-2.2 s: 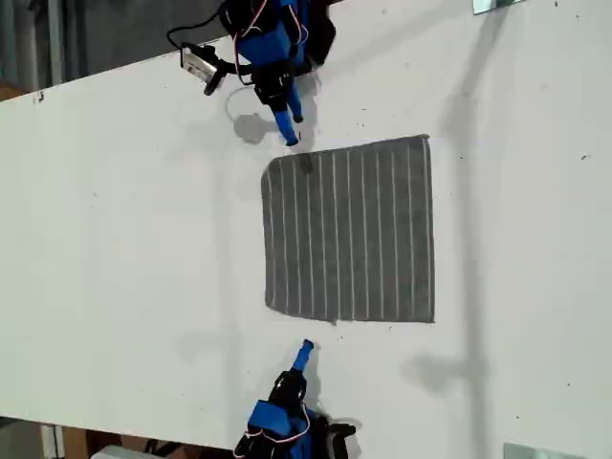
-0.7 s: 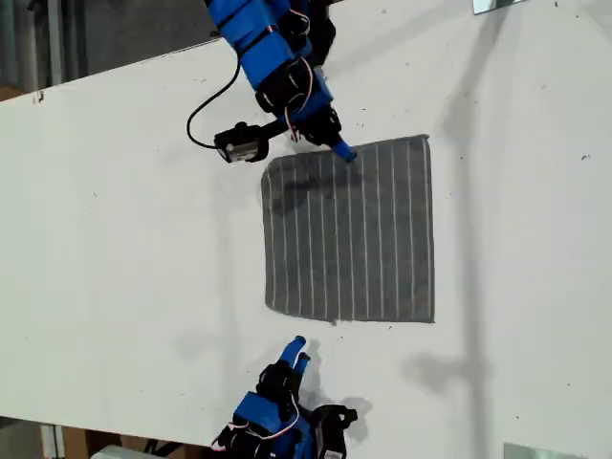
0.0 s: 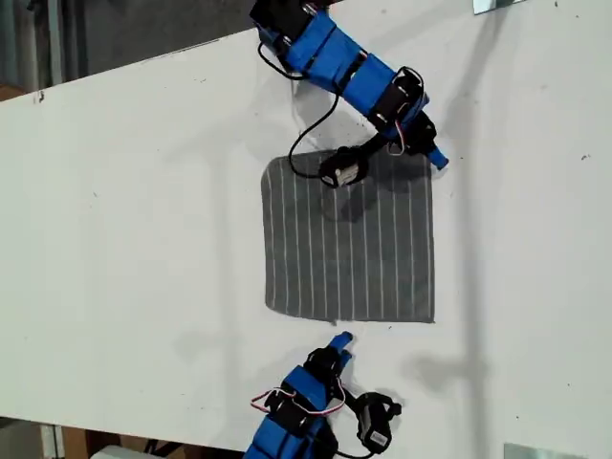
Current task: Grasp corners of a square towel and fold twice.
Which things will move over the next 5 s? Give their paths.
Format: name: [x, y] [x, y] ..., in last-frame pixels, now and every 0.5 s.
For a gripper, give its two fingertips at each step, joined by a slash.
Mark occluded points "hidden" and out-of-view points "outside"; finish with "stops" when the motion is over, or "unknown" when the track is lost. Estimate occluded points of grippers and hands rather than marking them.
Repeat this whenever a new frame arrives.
robot's left gripper: [350, 346]/[351, 335] [352, 346]/[354, 335] [353, 344]/[355, 334] [354, 342]/[356, 332] [373, 332]/[377, 322] [407, 312]/[415, 301] [412, 314]/[420, 303] [413, 313]/[421, 302] [425, 300]/[436, 290] [426, 298]/[438, 287] [430, 295]/[430, 294]
robot's right gripper: [412, 137]/[392, 111] [405, 141]/[385, 116] [398, 134]/[377, 108] [413, 143]/[411, 140] [410, 141]/[409, 140] [410, 141]/[409, 141] [413, 155]/[413, 155] [399, 165]/[399, 165] stops

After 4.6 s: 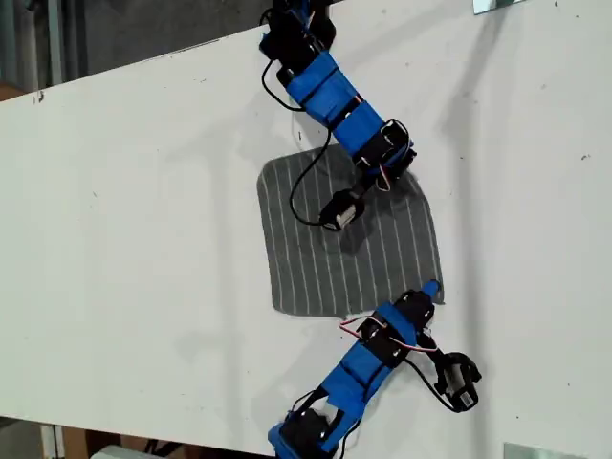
gray striped towel: [346, 230] [345, 232] [339, 236] [327, 240] [305, 240] [296, 242] stops
robot's left gripper: [428, 297]/[439, 286] [428, 297]/[428, 297] [413, 310]/[413, 309] [358, 296]/[358, 295] [303, 302]/[303, 302] [271, 308]/[271, 308] [280, 313]/[280, 313] [297, 320]/[297, 320] [302, 325]/[307, 309] [297, 342]/[302, 322] [299, 346]/[303, 326]
robot's right gripper: [399, 165]/[399, 165] [401, 165]/[401, 165] [390, 164]/[390, 164] [346, 183]/[346, 183] [305, 184]/[305, 184] [270, 185]/[270, 184] [278, 178]/[278, 177] [295, 169]/[295, 169] [294, 165]/[284, 140] [277, 149]/[267, 117] [284, 162]/[276, 144]

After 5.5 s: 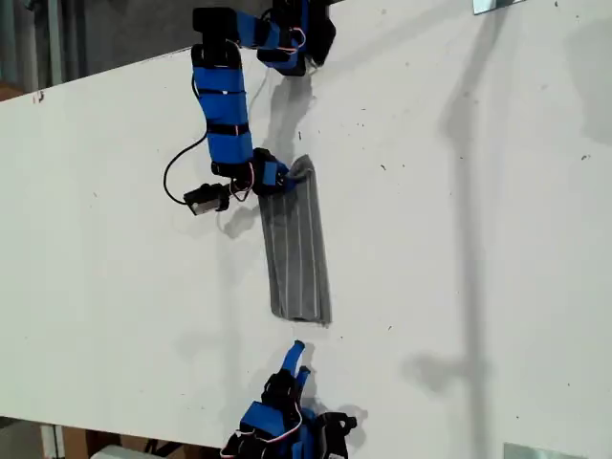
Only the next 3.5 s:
gray striped towel: [295, 242] [285, 224] [283, 239] [285, 250] [288, 251] stops
robot's left gripper: [305, 362]/[303, 344] [308, 365]/[305, 350] [309, 364]/[307, 354] [311, 361]/[309, 351] [311, 360]/[309, 350] [297, 356]/[295, 346] [282, 353]/[278, 344] [281, 352]/[281, 343]
robot's right gripper: [290, 166]/[289, 164] [272, 147]/[271, 146] [261, 211]/[261, 210] [245, 250]/[235, 235] [232, 196]/[226, 171] [273, 139]/[276, 122] [292, 122]/[300, 102] [295, 121]/[302, 101]

